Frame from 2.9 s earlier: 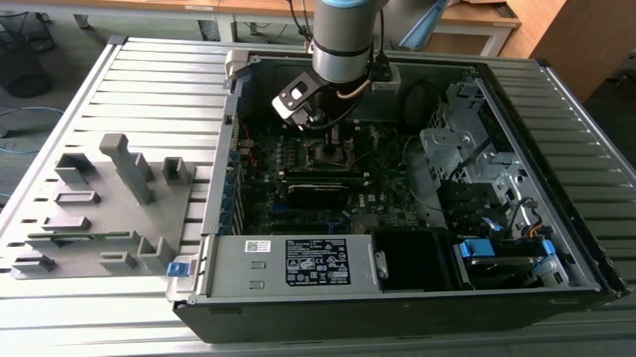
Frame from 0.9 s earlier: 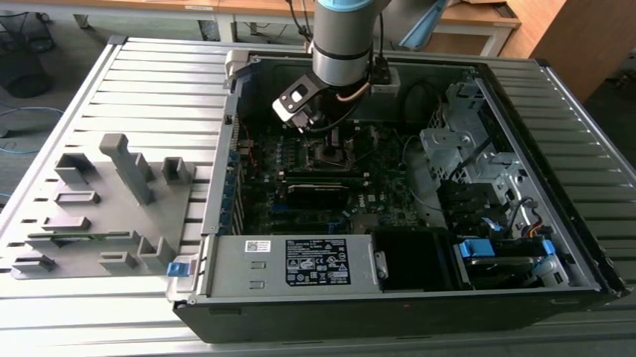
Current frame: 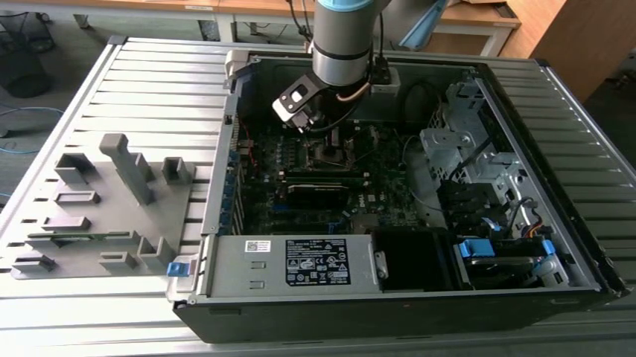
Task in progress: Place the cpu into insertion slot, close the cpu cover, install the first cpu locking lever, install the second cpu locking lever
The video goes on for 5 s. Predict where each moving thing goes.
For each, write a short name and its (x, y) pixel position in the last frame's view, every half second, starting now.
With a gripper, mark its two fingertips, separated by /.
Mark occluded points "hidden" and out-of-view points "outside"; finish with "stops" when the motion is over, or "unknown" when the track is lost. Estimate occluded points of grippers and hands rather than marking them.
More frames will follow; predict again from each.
gripper: (331, 156)/(331, 156) (331, 153)/(331, 153) (331, 151)/(331, 151) (332, 149)/(332, 149) (332, 146)/(332, 146) (332, 146)/(332, 146) (332, 146)/(332, 145) stops

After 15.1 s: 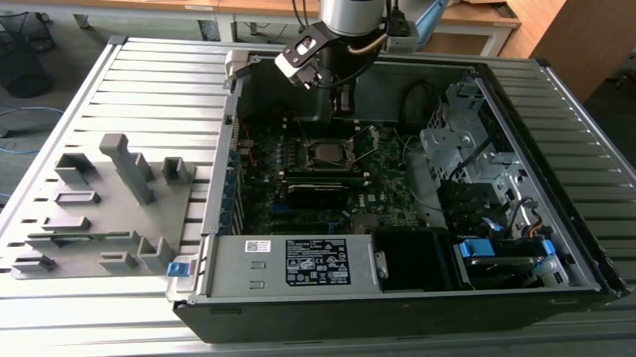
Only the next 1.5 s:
gripper: (338, 128)/(338, 128) (343, 129)/(343, 128) (349, 129)/(349, 129) (353, 129)/(353, 129)

